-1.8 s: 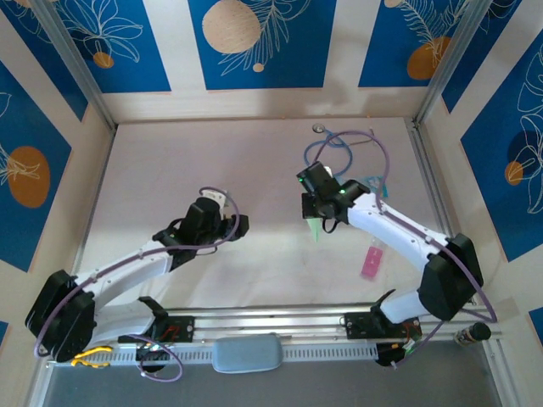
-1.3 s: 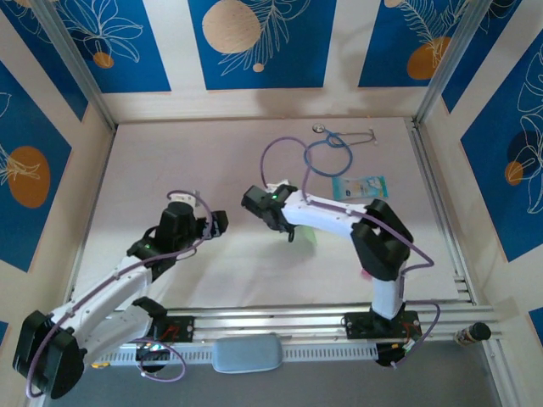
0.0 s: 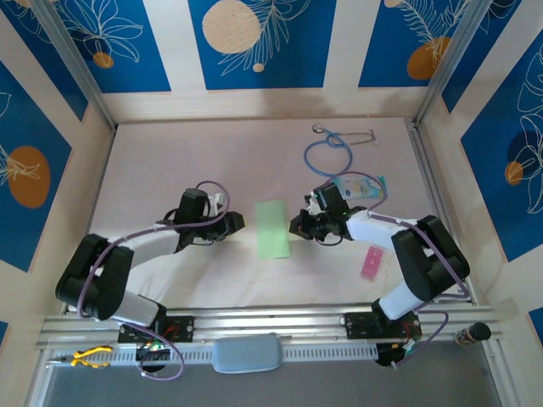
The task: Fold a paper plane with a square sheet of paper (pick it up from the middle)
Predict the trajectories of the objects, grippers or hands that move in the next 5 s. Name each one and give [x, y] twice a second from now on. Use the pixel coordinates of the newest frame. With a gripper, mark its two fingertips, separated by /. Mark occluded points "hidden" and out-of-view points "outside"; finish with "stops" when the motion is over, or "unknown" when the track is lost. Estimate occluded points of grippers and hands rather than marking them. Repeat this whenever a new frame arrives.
robot's left gripper: [239, 229]/[246, 224] [250, 228]/[257, 224] [254, 232]/[261, 228] [256, 236]/[263, 233] [258, 235]/[263, 233] [260, 233]/[265, 230] [262, 229]/[267, 226] [263, 228]/[267, 226] [262, 227]/[263, 227] stops
robot's right gripper: [290, 230]/[291, 231] [285, 233]/[285, 233] [286, 234]/[286, 234] [286, 234]/[286, 234] [286, 235]/[286, 235] [286, 235]/[286, 235] [286, 235]/[286, 235] [287, 234]/[287, 235] [288, 234]/[292, 236] [275, 246]/[287, 238] [264, 262]/[273, 247]

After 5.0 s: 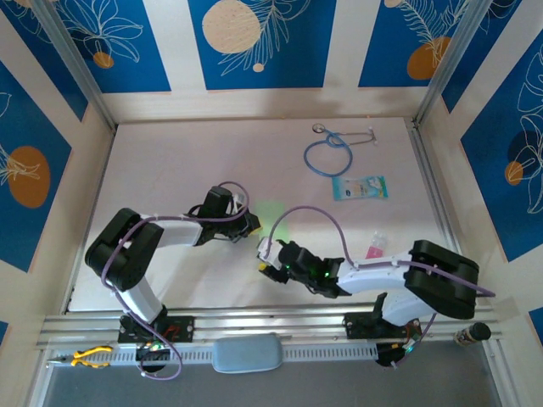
robot's left gripper: [260, 226]/[261, 226] [260, 226]/[261, 226] [260, 227]/[260, 227] [254, 228]/[258, 225] [251, 202]/[255, 200] [265, 208]/[267, 208] [265, 219]/[266, 219] stops
robot's right gripper: [264, 262]/[272, 247] [261, 256]/[268, 243] [264, 250]/[266, 247] [266, 247]/[266, 247] [270, 241]/[270, 241] [265, 250]/[265, 250] [266, 246]/[266, 246] [270, 239]/[270, 239] [272, 240]/[272, 240] stops

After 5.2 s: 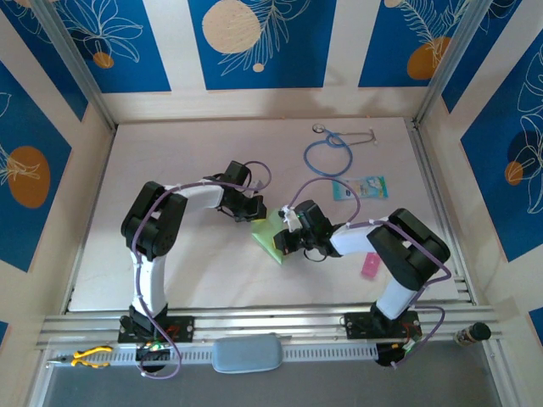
robot's left gripper: [265, 220]/[266, 219] [265, 220]/[266, 219] [265, 220]/[266, 219] [265, 220]/[266, 219] [265, 220]/[266, 219] [262, 218]/[265, 217] [259, 222]/[259, 222] [269, 238]/[269, 238] [267, 240]/[267, 240] stops

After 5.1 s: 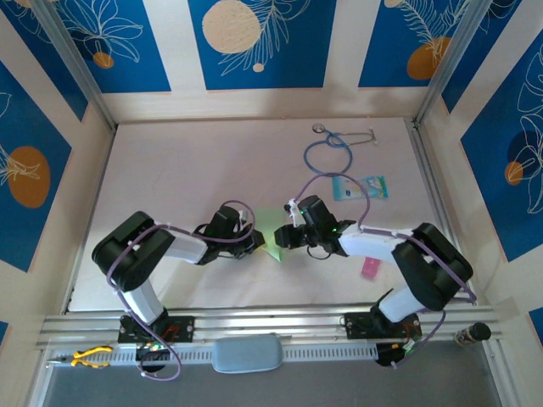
robot's right gripper: [277, 236]/[283, 235] [270, 248]/[270, 248] [267, 252]/[267, 252] [272, 257]/[272, 257] [268, 256]/[268, 256] [273, 258]/[273, 258] [282, 264]/[283, 264] [274, 244]/[276, 244] [275, 252]/[275, 252] stops

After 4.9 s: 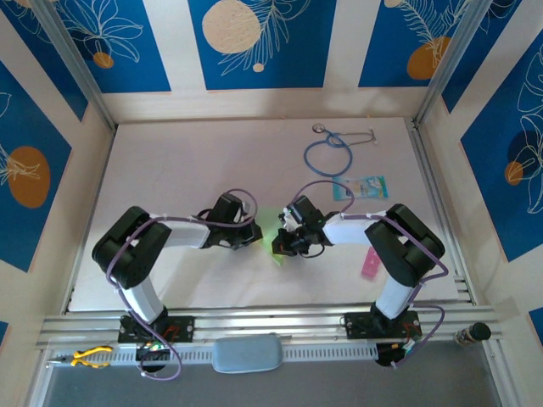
robot's left gripper: [260, 236]/[261, 236] [251, 230]/[251, 230] [263, 233]/[264, 232] [266, 239]/[266, 239] [266, 239]/[266, 238] [265, 238]/[265, 238] [259, 235]/[260, 235] [246, 230]/[250, 228] [241, 231]/[245, 228] [240, 230]/[245, 225] [243, 228]/[248, 223]
robot's right gripper: [274, 252]/[274, 252] [274, 251]/[274, 251] [277, 251]/[277, 251] [276, 250]/[277, 250] [272, 255]/[273, 255] [285, 264]/[286, 264] [280, 241]/[287, 241] [274, 237]/[281, 237] [274, 238]/[276, 238] [270, 232]/[270, 232] [271, 230]/[271, 230]

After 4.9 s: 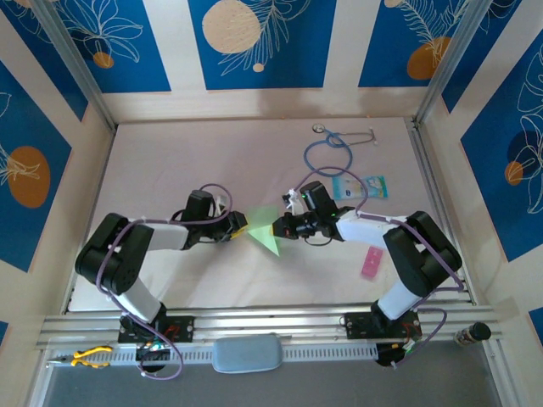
light green paper: [263, 226] [263, 226] [264, 226] [254, 224] [249, 223] [246, 222] [243, 223] [240, 226] stops
robot's left gripper: [243, 228]/[248, 223] [247, 226]/[250, 222] [249, 222]/[250, 222] [240, 217]/[241, 217] [236, 213]/[236, 212] [235, 213]/[236, 213] [234, 214]/[234, 214] [228, 220]/[234, 213] [229, 217]/[230, 217] stops
robot's right gripper: [272, 231]/[272, 231] [271, 230]/[271, 230] [273, 232]/[274, 232] [280, 231]/[287, 230] [257, 248]/[263, 241] [254, 244]/[260, 237] stops

